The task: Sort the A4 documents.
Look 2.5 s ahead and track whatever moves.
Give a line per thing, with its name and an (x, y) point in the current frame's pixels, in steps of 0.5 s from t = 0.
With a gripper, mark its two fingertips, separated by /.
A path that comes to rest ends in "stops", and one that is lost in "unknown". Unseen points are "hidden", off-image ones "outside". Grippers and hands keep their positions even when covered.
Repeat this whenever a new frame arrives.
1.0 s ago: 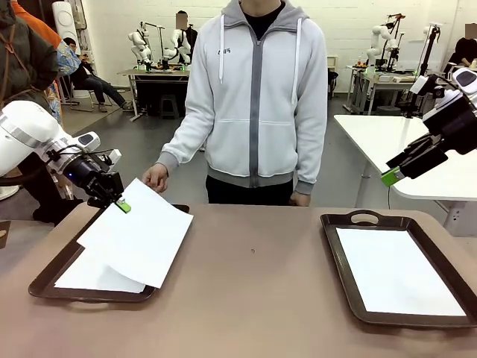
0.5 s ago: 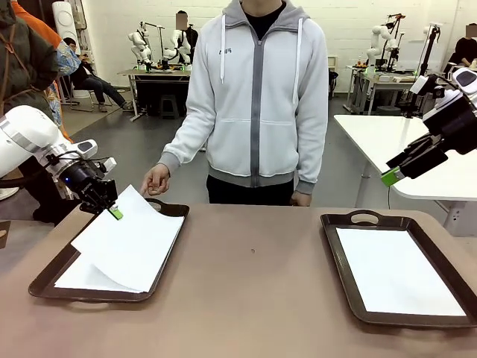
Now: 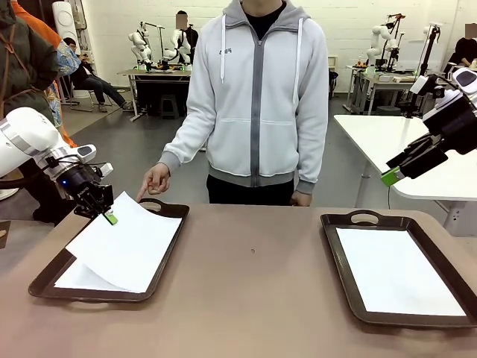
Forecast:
white paper sheet: (125, 243) (123, 247) (121, 251) stops
robot's left gripper: (117, 223)/(113, 226) (117, 220)/(103, 229) (108, 212)/(81, 223) (111, 208)/(84, 220) stops

